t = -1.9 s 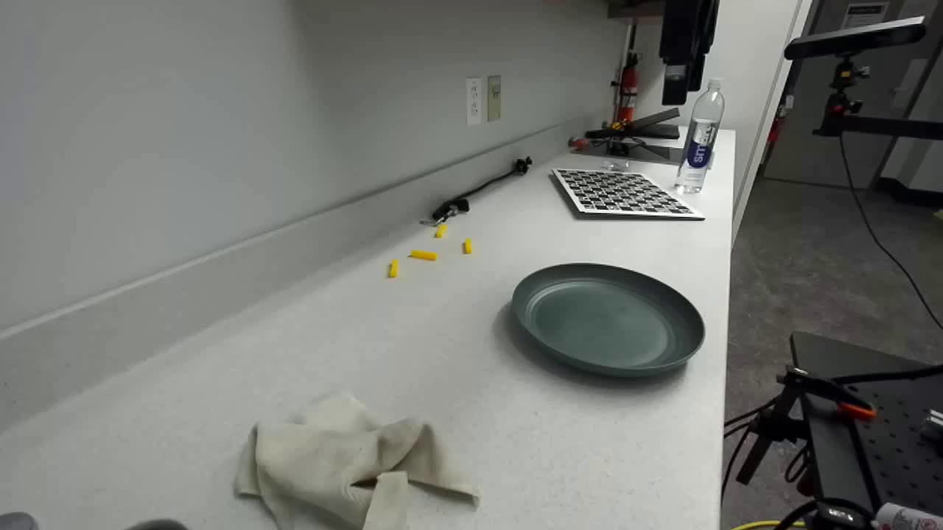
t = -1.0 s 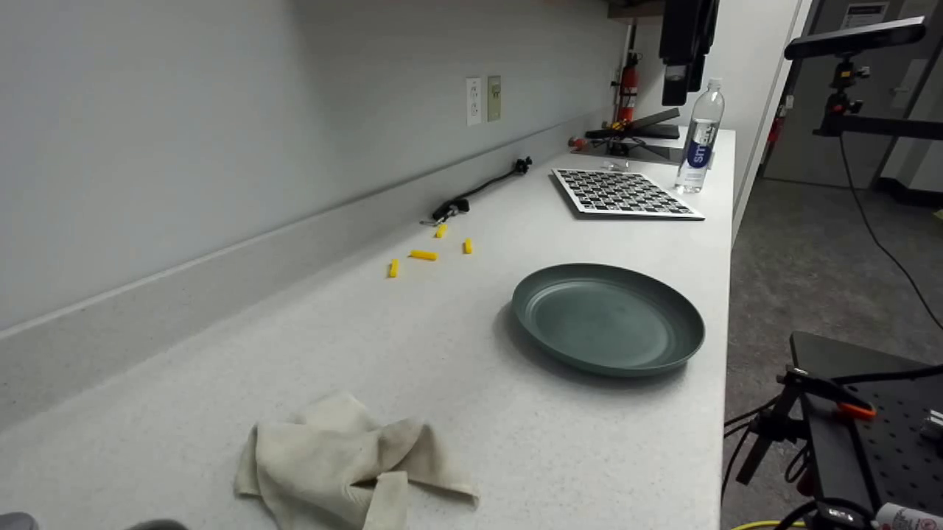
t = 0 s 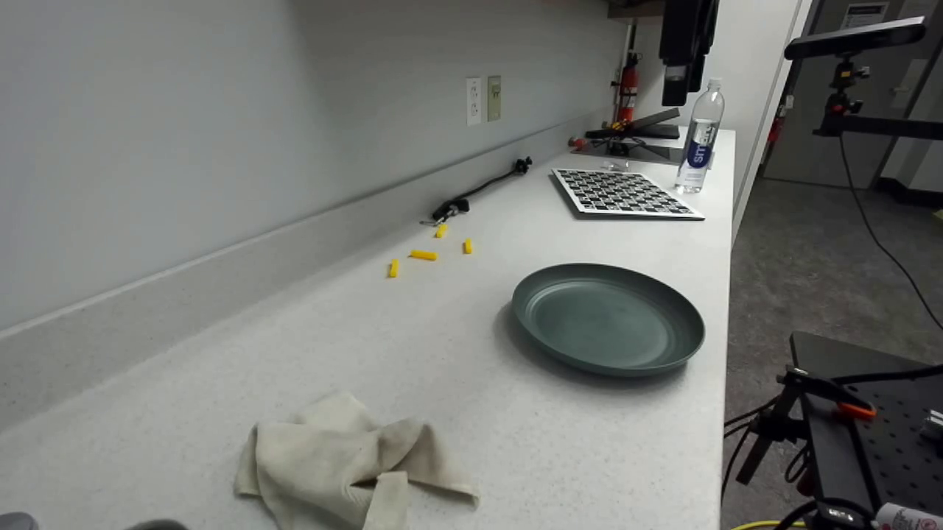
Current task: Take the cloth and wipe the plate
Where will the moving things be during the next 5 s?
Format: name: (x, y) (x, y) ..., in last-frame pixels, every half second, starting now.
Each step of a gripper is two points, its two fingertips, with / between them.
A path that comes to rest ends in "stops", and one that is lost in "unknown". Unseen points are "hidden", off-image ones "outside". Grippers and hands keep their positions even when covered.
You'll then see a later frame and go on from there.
beige cloth: (351, 467) (351, 467) (351, 467) (351, 467) (351, 467) (351, 467) (351, 467) (351, 467) (349, 470) (349, 452) (414, 370)
gripper: (689, 91)/(674, 105) (688, 110)/(680, 127) (646, 164)/(652, 194) (554, 220)/(562, 262) (513, 239)/(520, 286) (510, 260)/(517, 312) (418, 336)/(409, 411) (354, 417)/(335, 515) (356, 453)/(346, 528) (352, 439)/(348, 457) (416, 356)/(415, 361)

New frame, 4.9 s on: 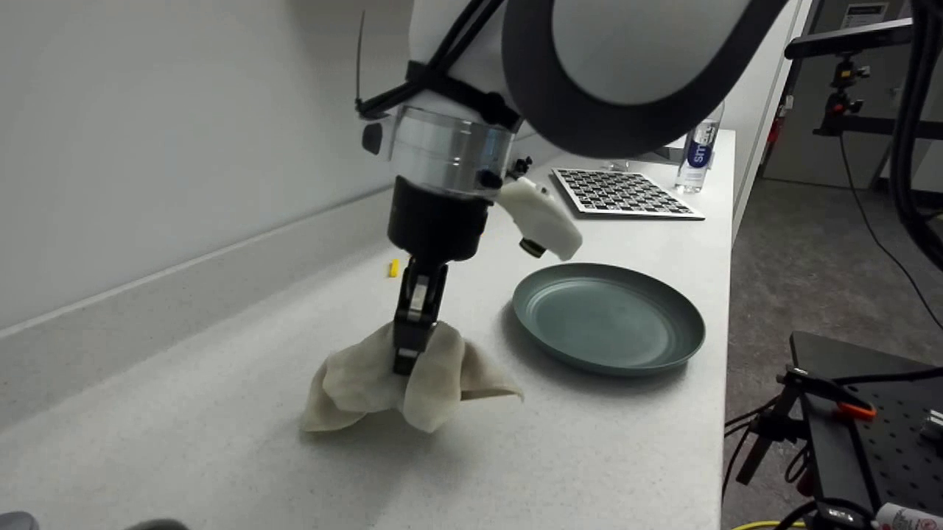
beige cloth: (402, 378) (492, 317) (548, 256) (609, 229) (651, 215) (666, 223) (645, 347) stops
gripper: (405, 368)/(404, 373) (499, 304)/(498, 307) (547, 233)/(546, 234) (596, 197)/(596, 198) (656, 194)/(656, 196) (662, 198)/(663, 202) (662, 183)/(669, 196) (662, 178)/(674, 194) (661, 188)/(672, 204) (655, 240)/(660, 265) (651, 304)/(654, 327)

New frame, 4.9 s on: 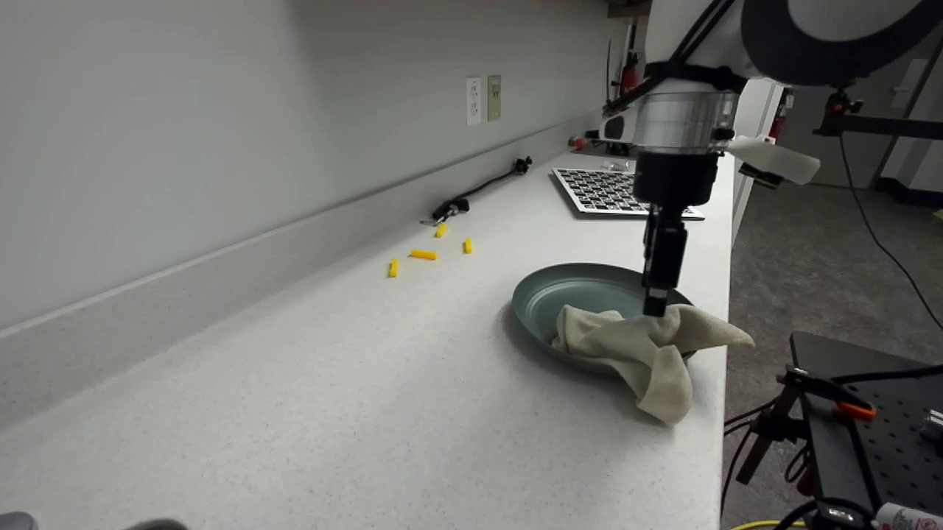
beige cloth: (645, 347) (634, 344) (623, 340) (616, 322) (609, 304) (606, 294) (621, 315) (592, 325) (578, 299) (605, 273) (594, 288)
gripper: (651, 287)/(654, 314) (651, 330)/(653, 340) (617, 328)/(617, 329) (569, 274)/(569, 275) (591, 246)/(591, 247) (637, 282)/(637, 283) (628, 318)/(629, 319) (580, 319)/(580, 320) (561, 268)/(561, 269) (600, 236)/(600, 237) (644, 264)/(644, 265)

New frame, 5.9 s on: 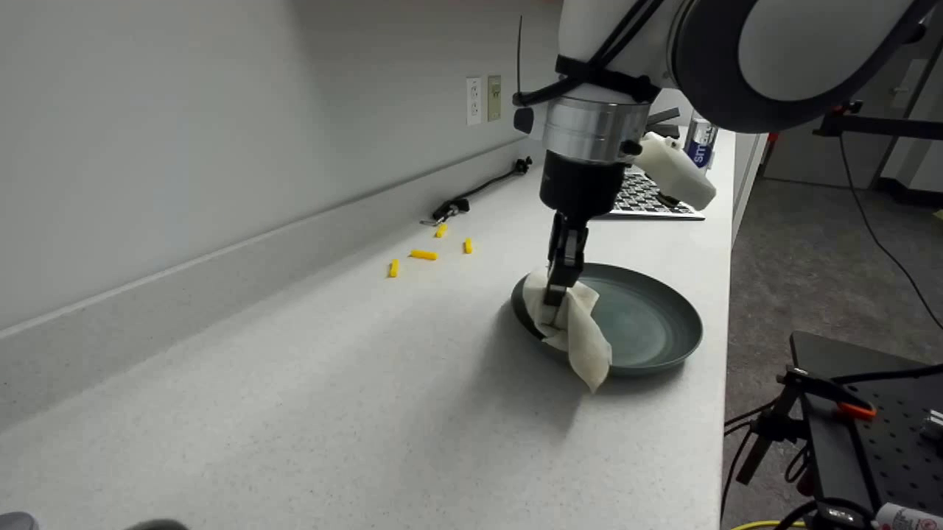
beige cloth: (569, 319) (558, 286) (589, 261) (622, 275) (616, 307) (561, 344) (505, 380) (490, 441) (495, 470) stops
gripper: (554, 301)/(554, 302) (547, 248)/(547, 249) (593, 217)/(592, 218) (638, 237)/(638, 239) (619, 289)/(619, 290) (551, 294)/(552, 296) (495, 292)/(496, 294) (484, 321)/(492, 345) (501, 267)/(519, 318) (538, 175)/(553, 213) (576, 110)/(593, 135)

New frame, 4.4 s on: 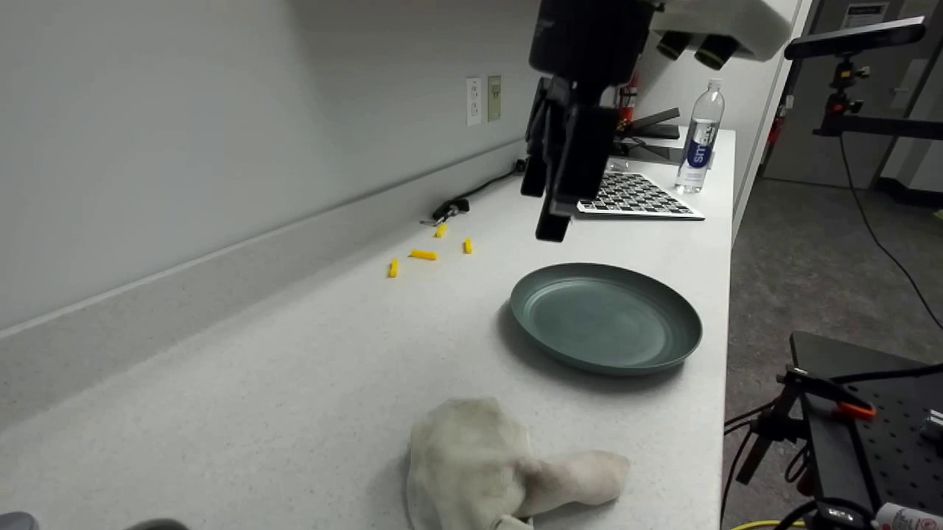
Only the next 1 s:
gripper: (532, 193)/(547, 234) (568, 119)/(584, 146) (590, 101)/(609, 124)

